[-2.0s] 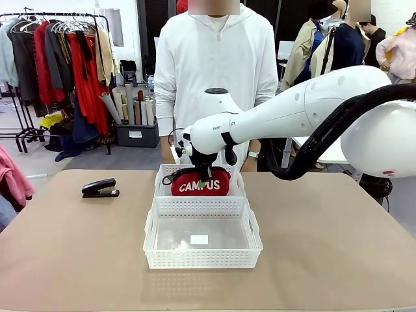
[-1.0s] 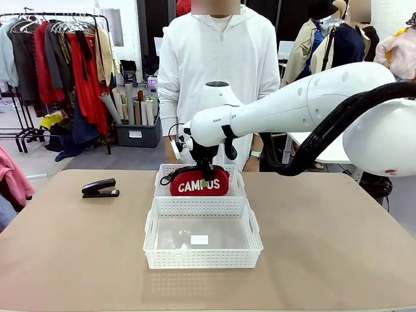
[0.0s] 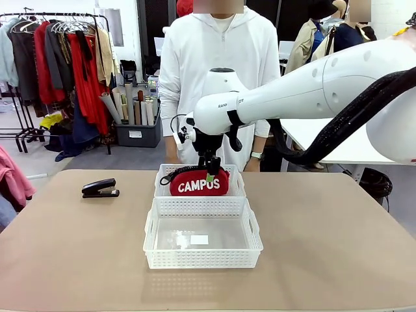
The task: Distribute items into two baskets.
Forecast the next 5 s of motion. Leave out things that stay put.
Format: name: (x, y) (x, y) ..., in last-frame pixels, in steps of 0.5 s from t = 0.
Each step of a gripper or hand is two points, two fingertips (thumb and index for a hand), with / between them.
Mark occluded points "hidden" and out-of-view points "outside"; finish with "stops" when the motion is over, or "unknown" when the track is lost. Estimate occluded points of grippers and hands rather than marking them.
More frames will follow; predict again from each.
hand on the left: (181, 172)/(176, 180) (180, 172)/(174, 180) (178, 172)/(173, 180) (178, 172)/(172, 180) (177, 172)/(172, 180) (177, 173)/(172, 181) (177, 172)/(172, 180) (179, 173)/(174, 180) (177, 173)/(172, 181) (180, 169)/(175, 177) (183, 137)/(180, 144)
robot's right gripper: (202, 166)/(208, 181) (202, 166)/(208, 181) (202, 165)/(208, 181) (202, 165)/(208, 180) (219, 154)/(217, 168) (244, 148)/(235, 156) (287, 144)/(273, 148) (332, 138)/(318, 139) (350, 146)/(338, 145) (362, 144)/(351, 144) (359, 146)/(349, 148)

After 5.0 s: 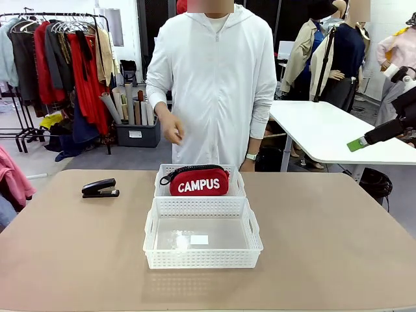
hand on the left: (183, 137)/(180, 144) (135, 151)/(115, 158) (134, 159)/(112, 170) (134, 159)/(112, 169) (134, 159)/(112, 170) (135, 157)/(113, 167) (138, 155)/(117, 164) (142, 153)/(120, 162) (144, 153)/(123, 162) stops
hand on the right: (240, 181)/(243, 190) (238, 181)/(241, 190) (236, 180)/(240, 189) (236, 180)/(239, 189) (237, 180)/(240, 189) (236, 180)/(239, 189) (240, 181)/(243, 189) (245, 181)/(248, 190) (248, 182)/(251, 190) stops
robot's left gripper: outside outside outside outside outside (37, 143)/(32, 138) (68, 151)/(63, 143) (81, 161)/(80, 150) (89, 175)/(94, 161) (89, 183)/(98, 169) (94, 185)/(102, 172)

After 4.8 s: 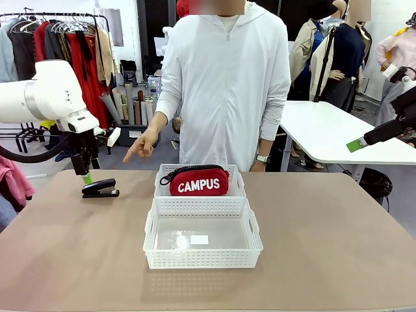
black stapler: (101, 189) (101, 189) (101, 189) (101, 189) (101, 189) (101, 189) (101, 189) (100, 186) (83, 160) (53, 136) (45, 144)
hand on the left: (145, 154)/(124, 162) (145, 154)/(124, 163) (146, 155)/(125, 164) (146, 154)/(125, 163) (152, 157)/(135, 165) (166, 164)/(156, 172) (175, 170)/(170, 178) stops
robot's left gripper: (91, 184)/(99, 170) (96, 190)/(104, 177) (97, 197)/(106, 184) (98, 199)/(106, 186) (98, 201)/(105, 188) (101, 199)/(104, 193) (101, 198)/(104, 193) (102, 198)/(105, 193) (92, 169)/(94, 163) (56, 146)/(58, 140) (51, 155)/(51, 149)

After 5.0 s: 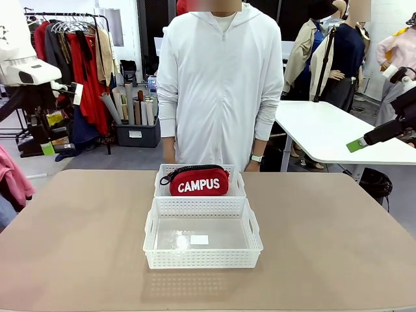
black stapler: (45, 144) (46, 142) (46, 142) (46, 142) (49, 144) (64, 157) (88, 168) (117, 177) (146, 185) (175, 193) (188, 205)
hand on the left: (176, 173)/(170, 181) (176, 172)/(170, 179) (190, 166)/(184, 181) (201, 161)/(195, 182) (200, 161)/(196, 180) (199, 162)/(194, 180) (198, 163)/(193, 182) (199, 164)/(194, 182) (201, 164)/(195, 181) stops
robot's left gripper: (51, 155)/(51, 149) (51, 153)/(52, 147) (51, 153)/(52, 147) (51, 153)/(52, 147) (54, 155)/(55, 149) (68, 168)/(70, 162) (93, 182)/(95, 175) (114, 192)/(117, 184) (146, 206)/(148, 198) (180, 207)/(181, 199) (202, 212)/(202, 204)

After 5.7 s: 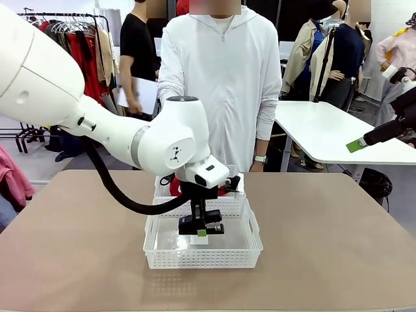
black stapler: (201, 224) (199, 229) (198, 234) (197, 238) stops
hand on the left: (203, 164)/(198, 181) (203, 164)/(198, 181) (204, 161)/(198, 177) (207, 151)/(199, 163) (201, 150)/(193, 159) (183, 163)/(177, 171) (172, 172)/(167, 180) (172, 174)/(167, 182) stops
robot's left gripper: (204, 235)/(204, 226) (202, 244)/(203, 235) (201, 246)/(201, 235) (199, 244)/(199, 223) (193, 238)/(194, 216) (195, 238)/(196, 217) (195, 238)/(196, 216) (196, 231)/(195, 210) (174, 177)/(167, 165) (138, 137)/(127, 132) (90, 137)/(79, 135)

